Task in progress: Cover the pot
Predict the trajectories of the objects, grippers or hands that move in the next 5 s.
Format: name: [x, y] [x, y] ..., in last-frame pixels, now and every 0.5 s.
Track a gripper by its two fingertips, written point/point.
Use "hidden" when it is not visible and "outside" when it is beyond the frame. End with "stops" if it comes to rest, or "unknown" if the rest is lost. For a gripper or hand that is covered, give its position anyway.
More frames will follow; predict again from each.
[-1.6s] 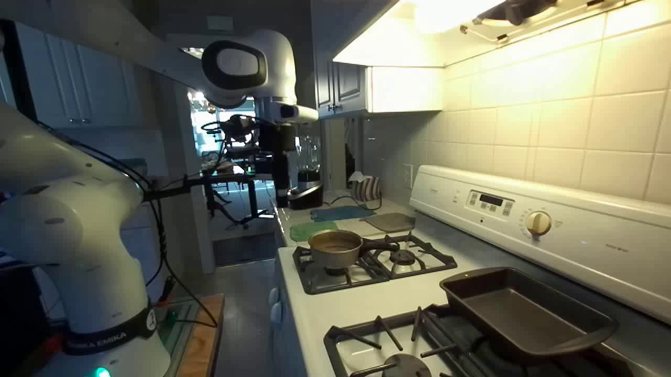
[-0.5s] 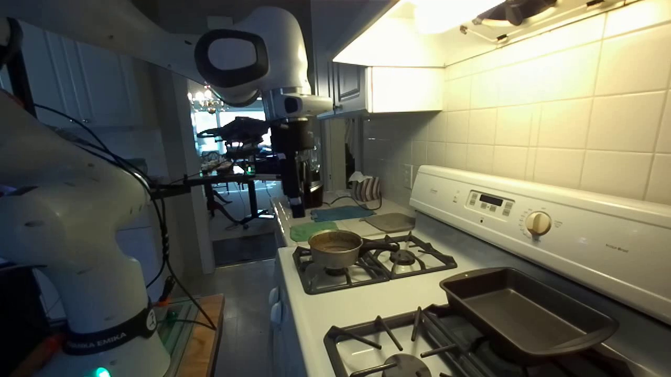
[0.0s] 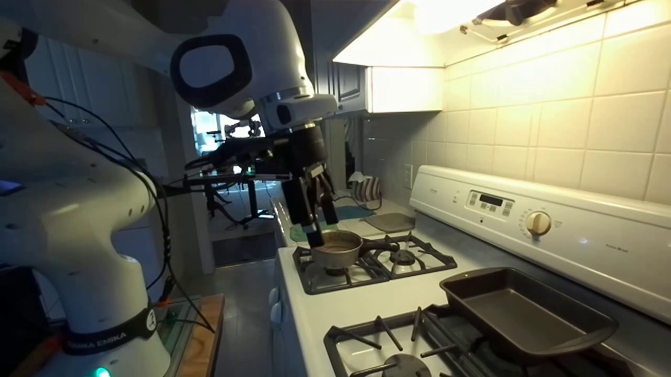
gripper: [319, 245]/[334, 224] [319, 254]/[336, 232] [332, 294]/[357, 262] [366, 351]/[387, 306] outside/[412, 343] outside/[424, 353] outside outside outside outside outside

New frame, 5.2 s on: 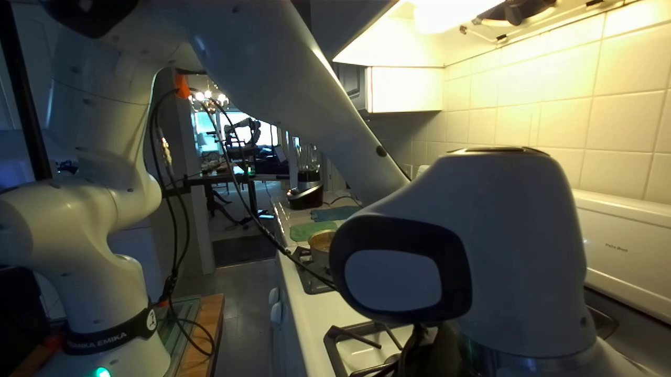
metal lid with black knob: hidden hidden hidden hidden hidden [464, 318] [449, 304] [450, 298] [452, 255] [435, 226] [426, 215]
gripper: outside outside outside outside outside/[507, 361] [460, 301]/[454, 292] [450, 294]/[445, 286] [450, 294]/[444, 286] [457, 244]/[449, 240] [439, 215]/[431, 214] [432, 208]/[423, 207]

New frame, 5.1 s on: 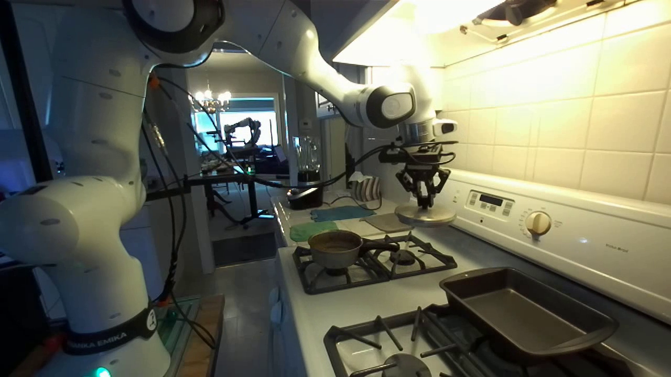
metal lid with black knob: [425, 214] [411, 210] [405, 209] [397, 209] [384, 207] [371, 205] [359, 208] [350, 214] [342, 221] [336, 223] [336, 231]
gripper: [431, 206]/[422, 205] [417, 201]/[409, 200] [408, 200]/[400, 200] [405, 200]/[397, 199] [393, 195]/[385, 194] [376, 198]/[369, 197] [364, 203]/[358, 202] [355, 208]/[348, 207] [347, 215]/[341, 214] [337, 217]/[331, 215] [331, 228]/[326, 226]

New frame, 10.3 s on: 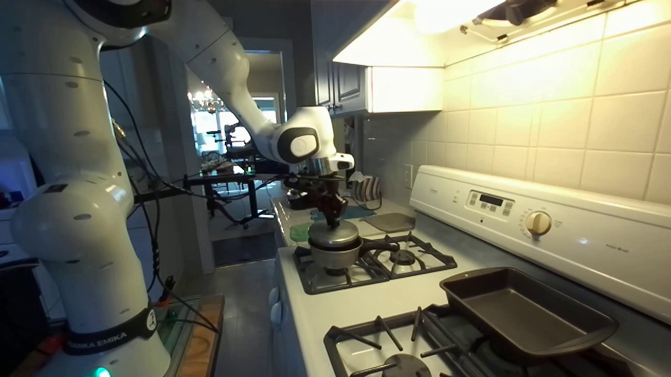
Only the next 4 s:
gripper: [337, 226]/[332, 224] [336, 229]/[331, 226] [337, 232]/[332, 230] [337, 234]/[332, 231] [338, 234]/[332, 231] [344, 234]/[328, 227] [351, 222]/[333, 214] [361, 211]/[343, 203] [362, 207]/[346, 199]

